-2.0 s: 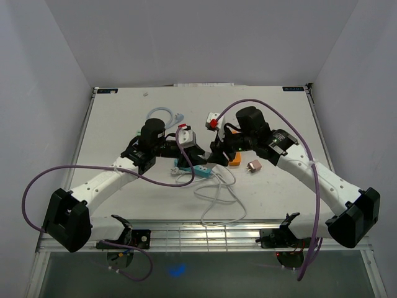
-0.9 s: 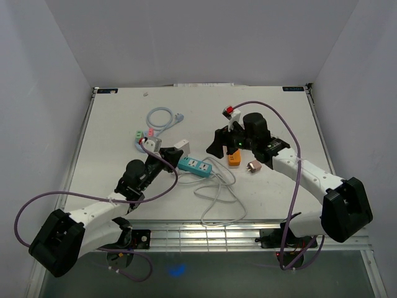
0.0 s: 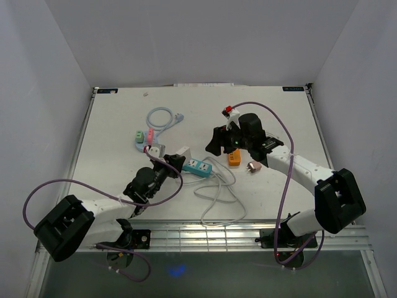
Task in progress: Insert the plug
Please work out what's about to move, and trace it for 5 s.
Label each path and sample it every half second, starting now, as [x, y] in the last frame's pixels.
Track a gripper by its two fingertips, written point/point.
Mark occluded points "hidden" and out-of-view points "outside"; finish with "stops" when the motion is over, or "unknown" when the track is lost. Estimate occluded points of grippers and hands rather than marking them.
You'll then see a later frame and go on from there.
white plug adapter: [183, 153] [185, 156] [188, 158] [190, 159] [190, 160] [190, 160] [190, 163] stops
robot's left gripper: [179, 155]/[184, 156] [181, 158]/[187, 159] [184, 158]/[190, 160] [185, 159]/[191, 161] [186, 162]/[192, 163] [187, 162]/[193, 163] [187, 167]/[193, 169] stops
robot's right gripper: [206, 148]/[217, 143] [207, 150]/[217, 145] [207, 151]/[217, 147] [207, 151]/[217, 147] [207, 153]/[216, 149] [207, 160]/[216, 158] [203, 151]/[205, 150] [189, 150]/[189, 150] [190, 158]/[190, 158] [189, 149]/[189, 149] [193, 159]/[193, 159]

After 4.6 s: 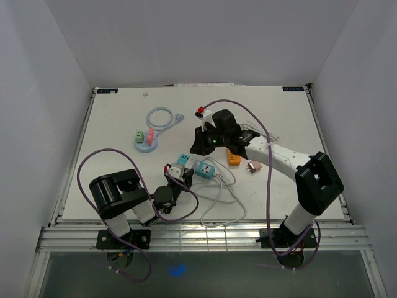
pink plug adapter: [254, 166] [254, 166] [254, 166] [254, 166] [254, 166] [254, 166] [254, 166] [253, 163] [247, 156] [238, 150] [234, 149]
robot's left gripper: [188, 168]/[194, 170] [188, 168]/[193, 169] [179, 169]/[193, 174] [178, 158]/[196, 162] [176, 163]/[195, 165] [173, 163]/[192, 165] [172, 164]/[191, 165] [174, 164]/[193, 166] [196, 158]/[213, 165] [213, 154]/[229, 162] [226, 148]/[240, 154]
robot's right gripper: [190, 151]/[190, 151] [195, 156]/[195, 156] [217, 139]/[219, 138] [235, 155]/[249, 156] [254, 157]/[268, 168] [256, 156]/[268, 168] [253, 158]/[263, 169] [255, 161]/[261, 168] [245, 149]/[252, 156] [236, 144]/[243, 150] [231, 143]/[238, 149]

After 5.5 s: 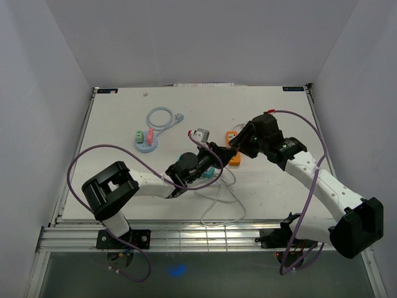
pink plug adapter: [233, 149] [223, 154] [216, 158] [215, 163] [216, 162] [215, 160] [214, 159] [212, 157] [206, 159] [205, 165] [206, 166]
robot's left gripper: [231, 149]/[235, 150] [219, 157]/[223, 159] [213, 156]/[215, 161] [214, 163]/[214, 168] [215, 161]/[216, 166] [215, 161]/[216, 166] [214, 159]/[215, 164] [199, 146]/[209, 158] [173, 148]/[189, 147] [163, 154]/[180, 150] [160, 159]/[177, 154]
robot's right gripper: [230, 143]/[237, 148] [226, 141]/[239, 146] [218, 144]/[226, 136] [215, 156]/[216, 147] [214, 160]/[214, 153] [213, 160]/[214, 153] [213, 161]/[213, 156] [212, 157]/[213, 153] [203, 160]/[206, 156] [203, 164]/[206, 160] [203, 164]/[207, 160]

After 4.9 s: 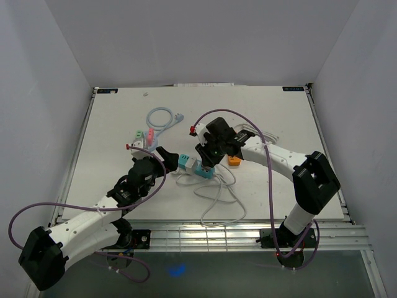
white plug adapter: [191, 164] [191, 164] [191, 164] [190, 165] [189, 165] [189, 165] [187, 162] [185, 159] [180, 150] [177, 138] [177, 136]
pink plug adapter: [206, 166] [206, 167] [205, 168] hidden hidden hidden hidden hidden [189, 153] hidden [187, 142]
teal power strip: [196, 166] [196, 166] [196, 166] [195, 166] [194, 166] [194, 165] [193, 163] [191, 161] [187, 153] [184, 142] [184, 140]
robot's left gripper: [160, 159]/[177, 154] [160, 159]/[177, 153] [159, 158]/[175, 152] [158, 157]/[175, 152] [164, 165]/[180, 160] [161, 164]/[176, 157] [165, 163]/[179, 157] [166, 159]/[181, 153] [155, 152]/[170, 144] [151, 155]/[166, 147] [150, 155]/[166, 147]
robot's right gripper: [203, 164]/[207, 160] [203, 165]/[206, 161] [203, 168]/[206, 164] [202, 170]/[206, 165] [201, 169]/[204, 164] [200, 168]/[203, 164] [196, 168]/[200, 163] [194, 165]/[198, 161] [190, 157]/[194, 154] [184, 145]/[192, 141] [201, 149]/[218, 141]

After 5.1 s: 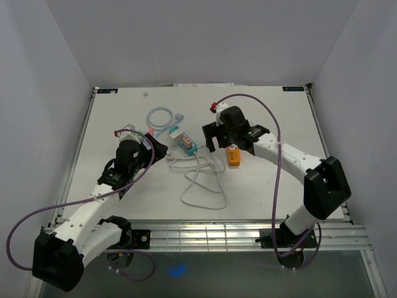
orange power strip: [233, 148] [233, 148] [233, 149] [231, 151] [232, 158] stops
blue square plug adapter: hidden [249, 142] [249, 142] hidden hidden hidden hidden [250, 147] [249, 150] stops
robot's left gripper: [150, 155]/[166, 147] [156, 149]/[171, 142] [161, 148]/[176, 142] [163, 148]/[178, 143] [163, 148]/[178, 142] [165, 148]/[180, 143] [165, 148]/[180, 143] [166, 148]/[181, 144] [167, 149]/[182, 145] [189, 150]/[205, 148] [223, 144]/[236, 145]
robot's right gripper: [207, 145]/[224, 137] [233, 142]/[251, 140] [230, 147]/[244, 145] [226, 151]/[236, 150] [226, 160]/[244, 158] [242, 142]/[259, 144] [245, 144]/[259, 146] [245, 142]/[256, 145] [245, 147]/[255, 149] [249, 150]/[263, 154] [255, 145]/[273, 152]

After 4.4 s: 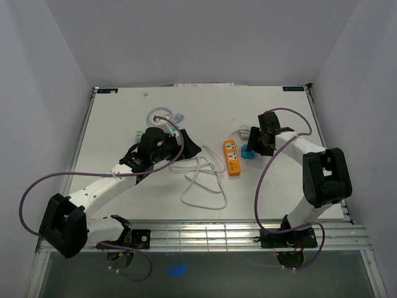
blue square plug adapter: [248, 152] [248, 152] [248, 152] [248, 152] [249, 152] [248, 152] [246, 148] [244, 141] [244, 137] stops
robot's left gripper: [185, 151]/[200, 149] [219, 145]/[234, 145] [237, 140]/[248, 141] [239, 145]/[248, 147] [240, 147]/[247, 148] [243, 149]/[243, 149] [239, 150]/[239, 150] [237, 133]/[237, 133] stops
robot's right gripper: [248, 151]/[261, 154] [254, 146]/[272, 153] [260, 143]/[275, 150] [263, 139]/[278, 147] [262, 142]/[276, 150] [261, 142]/[275, 150] [255, 141]/[269, 149] [247, 142]/[257, 147] [244, 137]/[248, 140] [244, 138]/[245, 139] [243, 138]/[244, 138]

